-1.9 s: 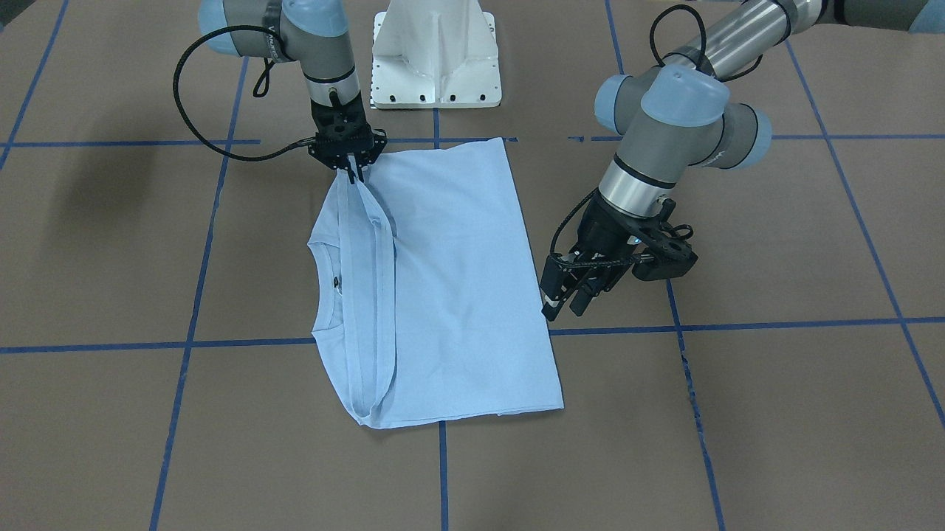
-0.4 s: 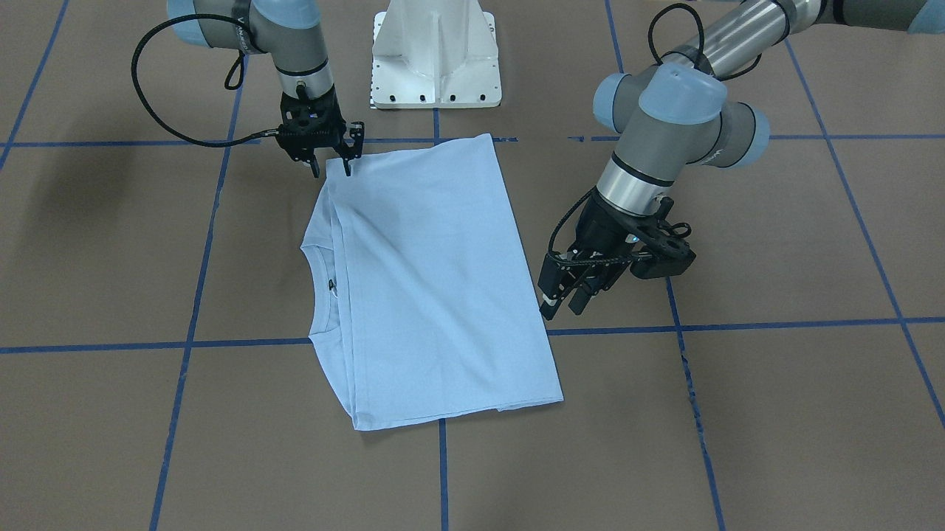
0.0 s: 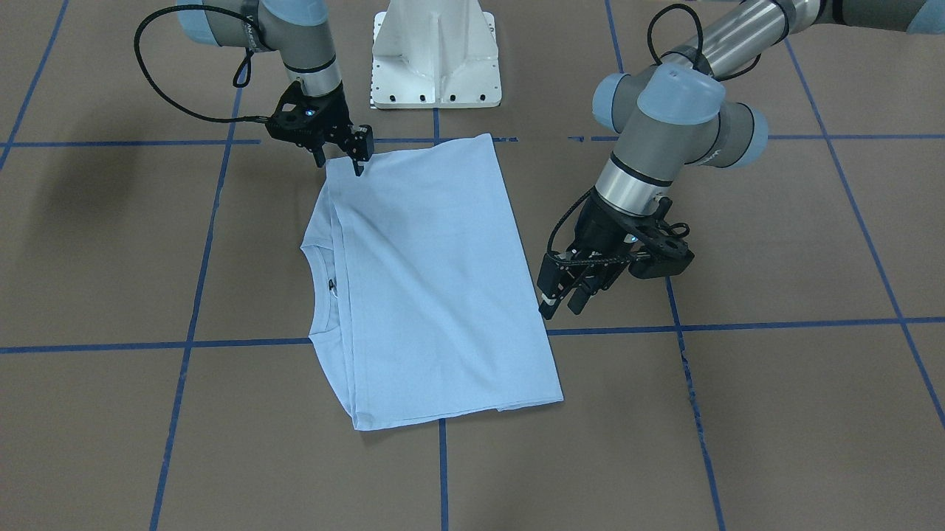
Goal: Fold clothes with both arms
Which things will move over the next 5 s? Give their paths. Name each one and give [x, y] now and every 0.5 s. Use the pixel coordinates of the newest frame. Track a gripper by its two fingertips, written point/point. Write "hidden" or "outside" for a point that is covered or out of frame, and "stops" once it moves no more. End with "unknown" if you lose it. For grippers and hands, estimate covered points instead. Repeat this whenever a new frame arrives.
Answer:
light blue T-shirt: [425, 286] [425, 286] [425, 286] [425, 286] [425, 286] [425, 286] [425, 286] [427, 284] [429, 279] [427, 271] [425, 267]
robot's left gripper: [571, 313]/[544, 317] [569, 312]/[542, 316] [567, 311]/[540, 315] [567, 311]/[540, 315] [567, 311]/[540, 315] [566, 310]/[538, 314] [564, 309]/[537, 314] [563, 307]/[536, 312] [552, 254]/[527, 255] [526, 170]/[503, 171] [515, 142]/[493, 146]
robot's right gripper: [359, 174]/[324, 167] [363, 179]/[330, 165] [361, 184]/[329, 169] [361, 188]/[335, 175] [361, 186]/[337, 175] [360, 186]/[339, 176] [352, 185]/[345, 181] [357, 180]/[355, 179] [368, 163]/[366, 162] [369, 151]/[367, 150] [370, 150]/[368, 149]

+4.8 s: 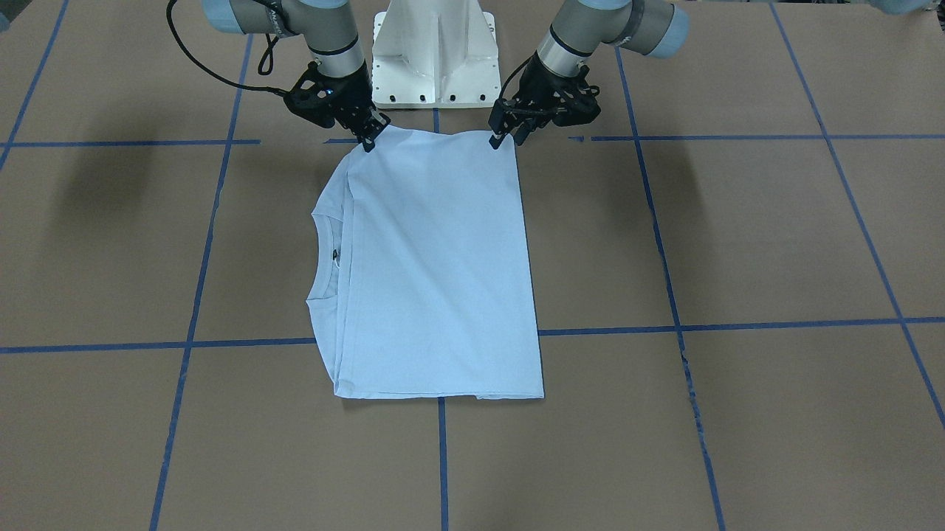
light blue T-shirt: [425, 267] [425, 267] [425, 267] [425, 267] [425, 266] [425, 250] [426, 260] [427, 277] [427, 291] [427, 305] [427, 317]
robot's left gripper: [514, 147]/[492, 150] [516, 141]/[494, 145] [514, 138]/[493, 142] [509, 140]/[497, 142] [498, 134]/[496, 134] [488, 102]/[486, 102] [488, 123]/[486, 123] [522, 205]/[520, 205] [528, 273]/[526, 273] [584, 392]/[562, 398] [635, 388]/[582, 394]
robot's right gripper: [370, 150]/[367, 149] [369, 151]/[367, 150] [368, 152]/[366, 151] [368, 152]/[366, 151] [368, 152]/[366, 151] [366, 138]/[364, 137] [355, 147]/[353, 146] [356, 224]/[354, 223] [366, 300]/[364, 298] [354, 407]/[334, 396] [299, 439]/[245, 417]

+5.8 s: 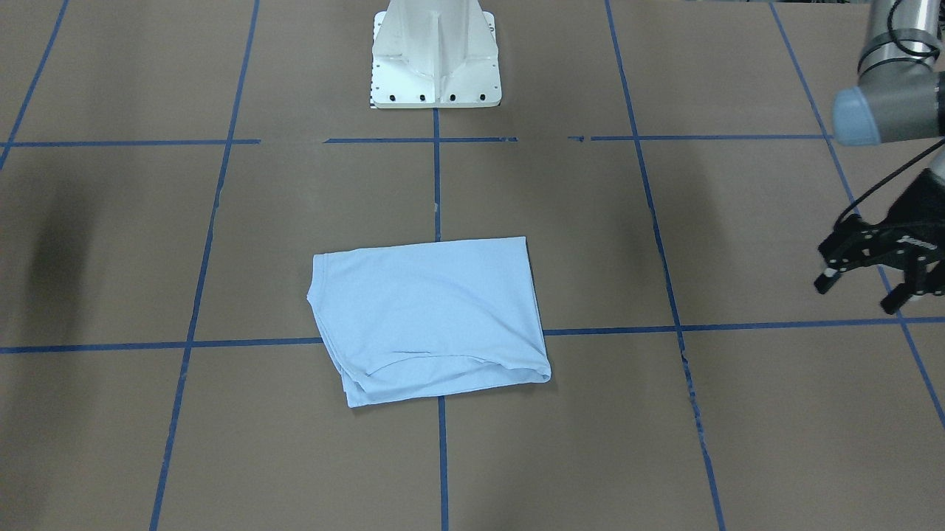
robot's left gripper: [878, 312]/[816, 293] outside outside outside outside outside outside outside outside stops

